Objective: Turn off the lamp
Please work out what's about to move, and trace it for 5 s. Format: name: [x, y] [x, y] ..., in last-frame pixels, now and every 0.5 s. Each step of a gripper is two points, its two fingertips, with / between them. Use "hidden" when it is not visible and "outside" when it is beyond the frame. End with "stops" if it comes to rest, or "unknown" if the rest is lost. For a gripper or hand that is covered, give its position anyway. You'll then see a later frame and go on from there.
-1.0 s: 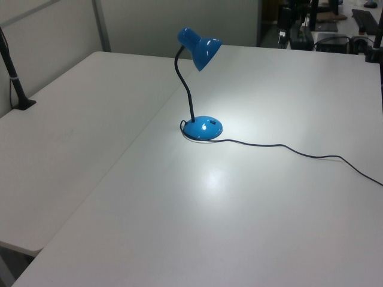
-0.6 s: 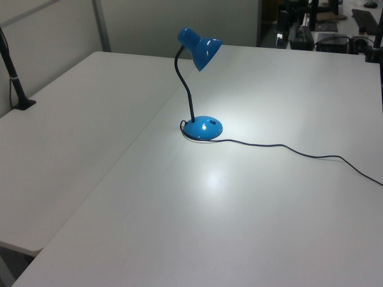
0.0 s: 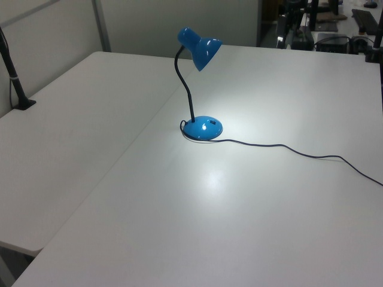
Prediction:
gripper: [288, 44]/[280, 49] [280, 53]/[280, 53] [260, 69]/[260, 69] [248, 85]/[248, 85] [236, 95]/[235, 95] [224, 103]/[224, 103] [222, 111]/[221, 111] [220, 118]/[220, 119] [217, 121]/[217, 121] [217, 122]/[217, 122] [216, 124]/[216, 124]

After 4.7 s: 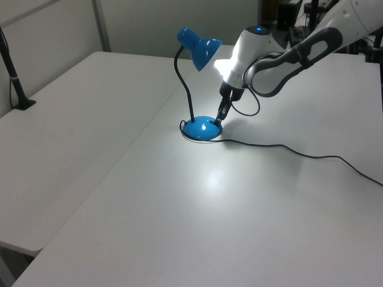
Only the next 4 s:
gripper: [216, 124]/[216, 124] [216, 124]/[216, 124] [213, 113]/[212, 114] [213, 118]/[213, 118] [212, 120]/[212, 120] [213, 123]/[213, 123] [216, 110]/[216, 110] [253, 83]/[251, 85] [282, 58]/[275, 67]

